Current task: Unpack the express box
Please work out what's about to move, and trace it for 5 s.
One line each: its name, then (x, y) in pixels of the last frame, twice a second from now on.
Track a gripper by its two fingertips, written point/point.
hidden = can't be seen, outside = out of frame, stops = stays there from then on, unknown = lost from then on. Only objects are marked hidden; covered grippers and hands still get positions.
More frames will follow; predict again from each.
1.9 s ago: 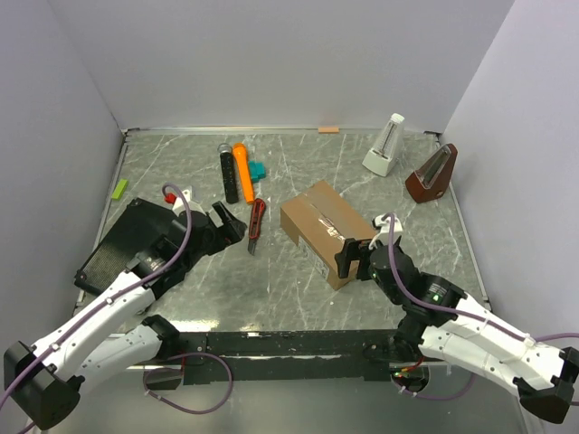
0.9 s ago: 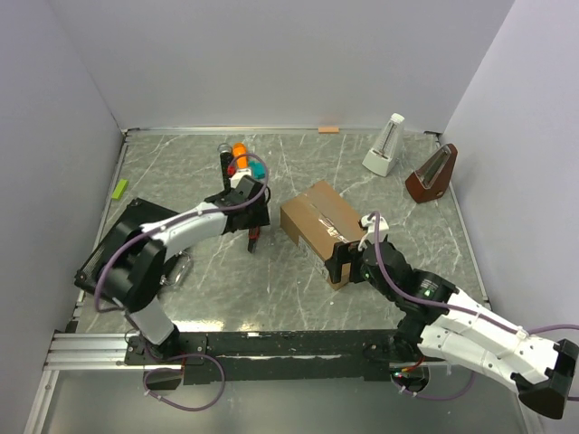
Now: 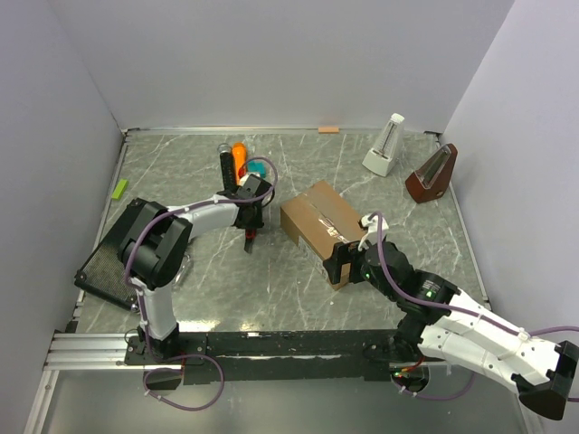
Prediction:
red utility knife: (253, 225) (255, 230) (257, 234) (259, 239) (266, 240) (271, 240) (275, 240) (288, 243) (303, 257) (305, 260) (304, 263)
robot's left gripper: (248, 225)/(255, 225) (242, 214)/(249, 213) (249, 235)/(256, 238) (253, 245)/(260, 249) (259, 247)/(267, 252) (265, 246)/(273, 252) (269, 244)/(277, 250) (266, 241)/(283, 251) (244, 242)/(264, 261) (285, 265)/(296, 291) (298, 261)/(304, 276)
robot's right gripper: (325, 262)/(352, 255) (318, 254)/(344, 246) (289, 240)/(311, 230) (270, 234)/(293, 227) (265, 231)/(288, 226) (263, 226)/(280, 224) (264, 228)/(277, 225) (269, 226)/(273, 225) (292, 238)/(295, 235) (290, 246)/(292, 242) (287, 248)/(288, 244)

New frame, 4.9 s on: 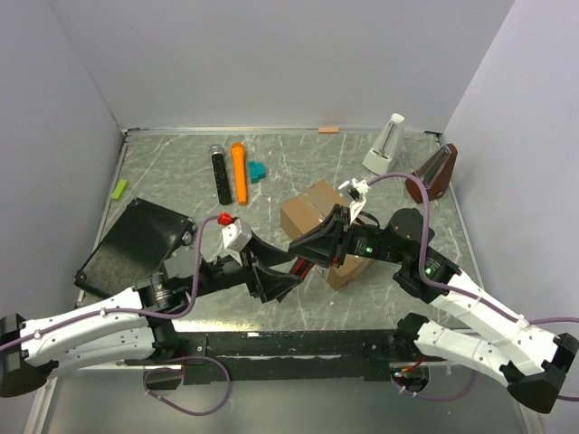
robot's left gripper: (294, 257)/(302, 278) (304, 270)/(305, 276) (304, 272)/(305, 278) (302, 272)/(303, 278) (303, 271)/(305, 277) (301, 271)/(302, 277) (298, 264)/(302, 282) (300, 260)/(306, 279) (303, 270)/(304, 275) stops
robot's right gripper: (288, 247)/(289, 244) (286, 249)/(287, 245) (285, 257)/(288, 245) (285, 262)/(287, 252) (282, 260)/(283, 254) (281, 258)/(282, 254) (285, 256)/(286, 252) (285, 250)/(285, 246) (285, 249)/(285, 244) (284, 261)/(286, 252) (281, 260)/(282, 252)

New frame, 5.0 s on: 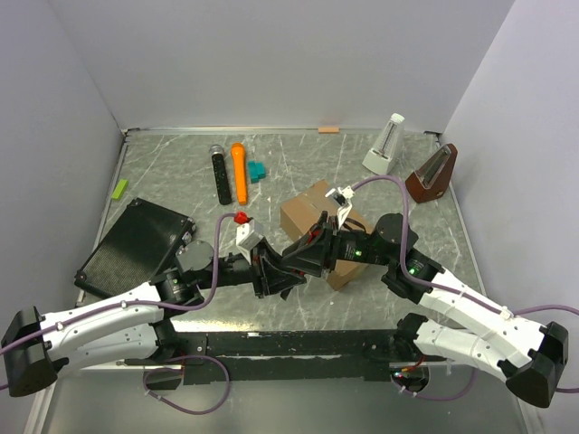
red utility knife: (301, 261) (301, 262) (300, 264) (303, 268) (305, 269) (306, 269) (309, 268) (332, 246) (357, 225) hidden hidden
robot's left gripper: (305, 274)/(306, 278) (304, 276)/(304, 281) (301, 276)/(302, 280) (302, 278)/(303, 283) (304, 279)/(305, 284) (305, 278)/(306, 282) (306, 278)/(306, 282) (286, 255)/(294, 274) (265, 217)/(290, 221) (255, 219)/(279, 216) (252, 226)/(275, 224)
robot's right gripper: (280, 260)/(282, 252) (280, 262)/(284, 249) (281, 260)/(282, 255) (290, 267)/(290, 261) (291, 266)/(291, 261) (290, 264)/(291, 258) (291, 261)/(291, 256) (314, 234)/(318, 232) (353, 210)/(358, 211) (385, 181)/(391, 184) (373, 174)/(379, 174)

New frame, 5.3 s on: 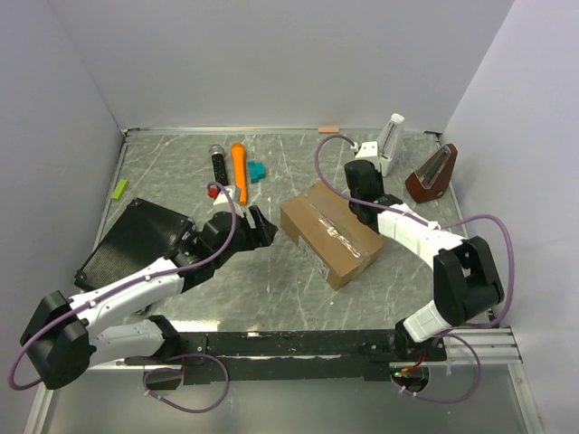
taped cardboard box: (331, 233) (327, 235) (307, 243) (296, 254) (285, 266) stops
robot's left gripper: (253, 230)/(276, 228) (269, 242)/(287, 239) (277, 250)/(294, 246) (265, 261)/(282, 258) (248, 267)/(265, 262) (226, 243)/(247, 238) (221, 243)/(243, 239) (223, 245)/(245, 240) (225, 247)/(246, 242) stops
robot's right gripper: (373, 186)/(379, 185) (357, 197)/(362, 195) (327, 203)/(333, 201) (312, 214)/(317, 212) (306, 229)/(312, 226) (307, 202)/(314, 200) (279, 201)/(285, 197) (260, 195)/(266, 192) (255, 191)/(260, 188) (255, 198)/(260, 195) (255, 196)/(260, 193)

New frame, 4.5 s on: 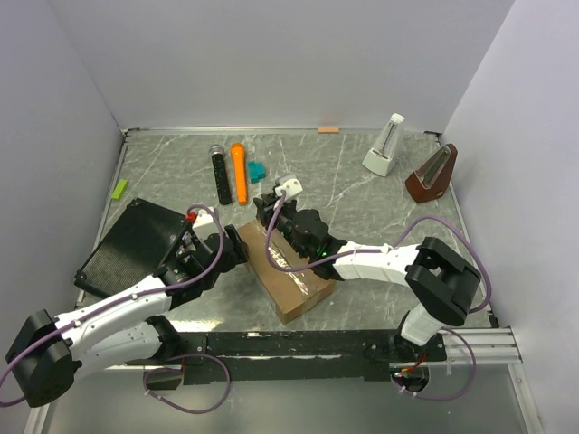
robot's left gripper: (225, 249)/(245, 244) (226, 250)/(245, 245) (226, 249)/(245, 244) (226, 250)/(246, 245) (238, 245)/(249, 242) (242, 244)/(253, 241) (236, 247)/(257, 239) (233, 231)/(257, 229) (233, 224)/(254, 223) (233, 232)/(250, 231) (230, 238)/(246, 237)
robot's right gripper: (255, 198)/(260, 195) (255, 196)/(261, 193) (255, 195)/(261, 192) (256, 195)/(262, 192) (260, 197)/(265, 195) (265, 200)/(271, 198) (270, 205)/(276, 203) (267, 209)/(272, 205) (250, 208)/(254, 204) stops

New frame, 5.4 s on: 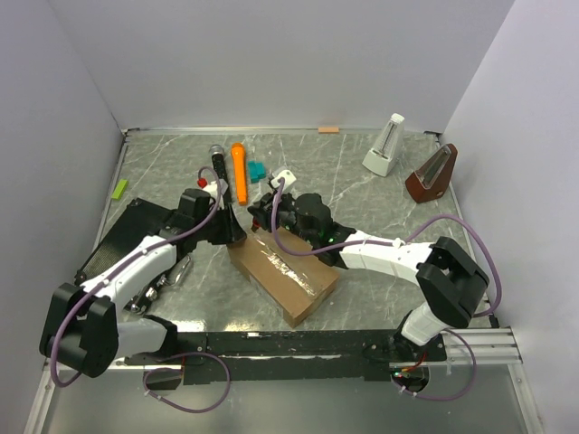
robot's left gripper: (237, 235)/(244, 235) (245, 231)/(245, 231) (234, 234)/(245, 232) (249, 254)/(272, 258) (274, 288)/(299, 308) (274, 295)/(302, 317) (255, 304)/(286, 320) (249, 304)/(279, 319) (248, 302)/(278, 317) (254, 301)/(285, 315) (238, 281)/(273, 290)
robot's right gripper: (249, 209)/(253, 205) (256, 211)/(261, 208) (258, 213)/(262, 209) (255, 212)/(260, 209) (255, 212)/(260, 208) (256, 212)/(260, 208) (255, 210)/(260, 207) (258, 206)/(263, 203) (261, 205)/(266, 203) (262, 207)/(267, 204) (260, 210)/(265, 207)

